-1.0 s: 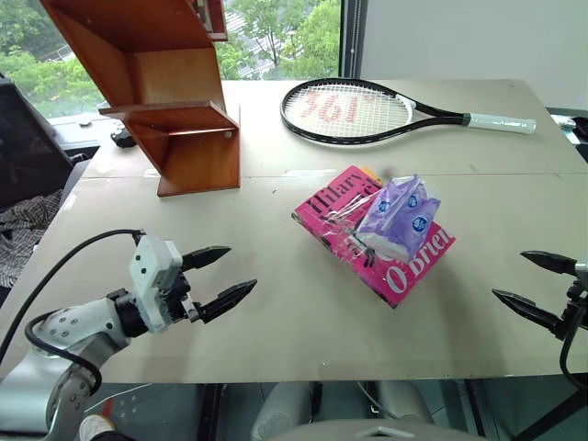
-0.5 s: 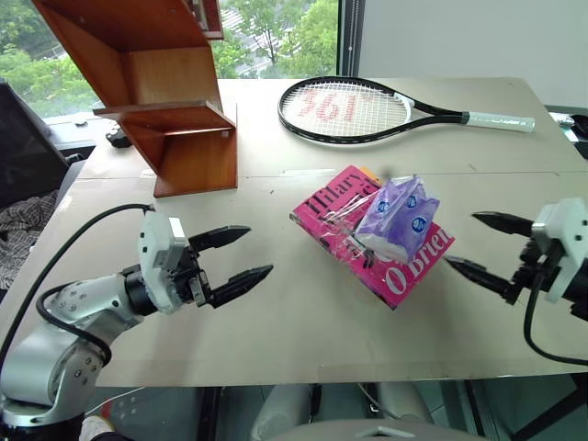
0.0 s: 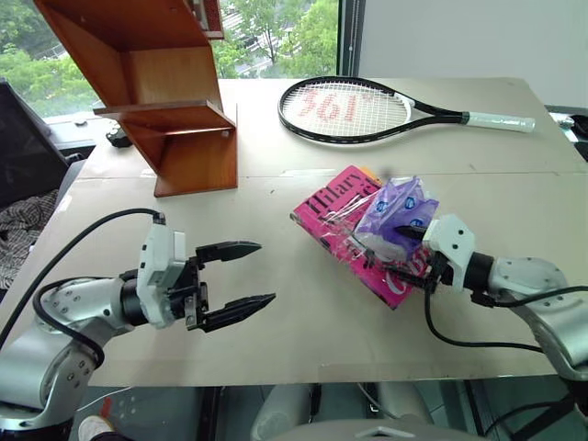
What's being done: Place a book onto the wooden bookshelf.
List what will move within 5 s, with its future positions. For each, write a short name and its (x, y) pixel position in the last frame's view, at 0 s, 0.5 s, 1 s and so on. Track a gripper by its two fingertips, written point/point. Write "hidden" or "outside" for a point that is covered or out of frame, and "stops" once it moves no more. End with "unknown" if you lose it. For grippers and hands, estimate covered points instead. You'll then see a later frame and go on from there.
purple tissue pack: (398, 219) (423, 196) (503, 223) (509, 226) (513, 227) (514, 228) (514, 228) (516, 229) (528, 237) stops
pink book: (373, 235) (373, 235) (368, 234) (368, 234) (368, 233) (353, 232) (339, 232) (339, 232) (350, 232) (357, 225) (353, 212)
left gripper: (262, 246)/(276, 295) (263, 239)/(279, 288) (296, 225)/(310, 279) (280, 233)/(295, 284) (260, 245)/(277, 292) (254, 260)/(274, 298) (255, 274)/(280, 295) (299, 257)/(296, 270) (312, 231)/(315, 259) (328, 216)/(329, 243) (324, 211)/(324, 228)
right gripper: (395, 229)/(383, 266) (413, 218)/(410, 222) (488, 230)/(480, 240) (468, 235)/(456, 248) (442, 247)/(438, 255) (439, 242)/(433, 262) (455, 235)/(445, 275) (455, 246)/(446, 300) (462, 253)/(453, 312) (461, 252)/(451, 311) (459, 246)/(444, 303)

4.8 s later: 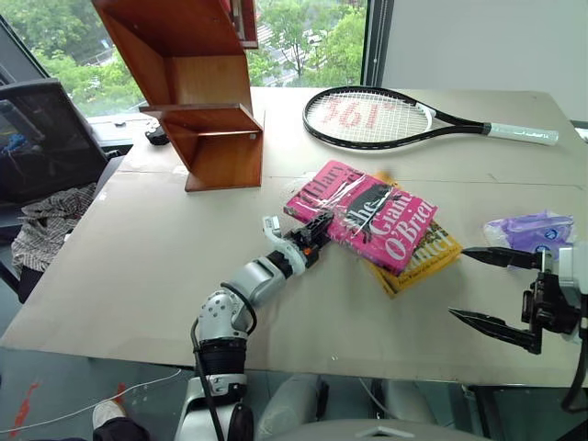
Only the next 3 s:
purple tissue pack: (530, 238) (526, 237) (522, 236) (512, 229) (502, 222) stops
pink book: (361, 217) (340, 206) (316, 126) (231, 53) (165, 66) (154, 86) (154, 87)
left gripper: (333, 213)/(332, 231) (312, 209)/(312, 224) (291, 138)/(288, 149) (226, 57)/(223, 72) (180, 57)/(179, 76) (171, 77)/(175, 100) (167, 76)/(190, 122)
right gripper: (460, 251)/(448, 310) (456, 238)/(438, 292) (458, 206)/(433, 254) (475, 157)/(443, 203) (491, 138)/(458, 186) (499, 135)/(467, 185) (503, 127)/(472, 180)

